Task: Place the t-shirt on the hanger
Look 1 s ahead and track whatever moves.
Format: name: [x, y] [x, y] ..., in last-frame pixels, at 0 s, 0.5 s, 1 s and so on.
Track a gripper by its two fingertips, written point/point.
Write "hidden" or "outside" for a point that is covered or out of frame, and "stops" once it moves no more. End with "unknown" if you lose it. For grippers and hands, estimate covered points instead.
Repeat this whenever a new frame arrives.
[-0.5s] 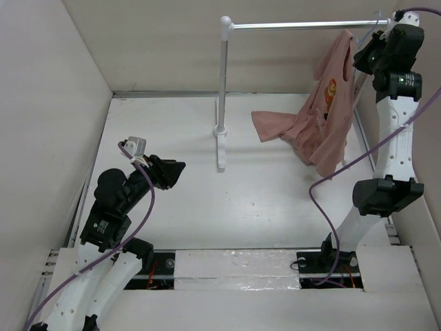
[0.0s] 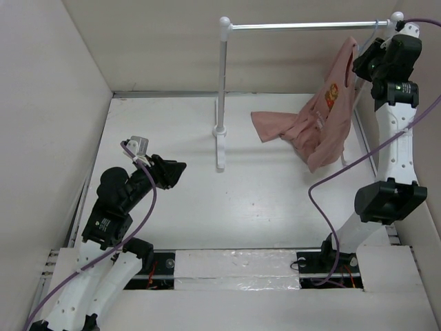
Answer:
robot's left gripper: [177, 161]/[186, 163] [171, 160]/[184, 163] [159, 157]/[173, 161]
robot's right gripper: [356, 60]/[360, 62] [364, 55]/[387, 67] [302, 147]/[316, 137]

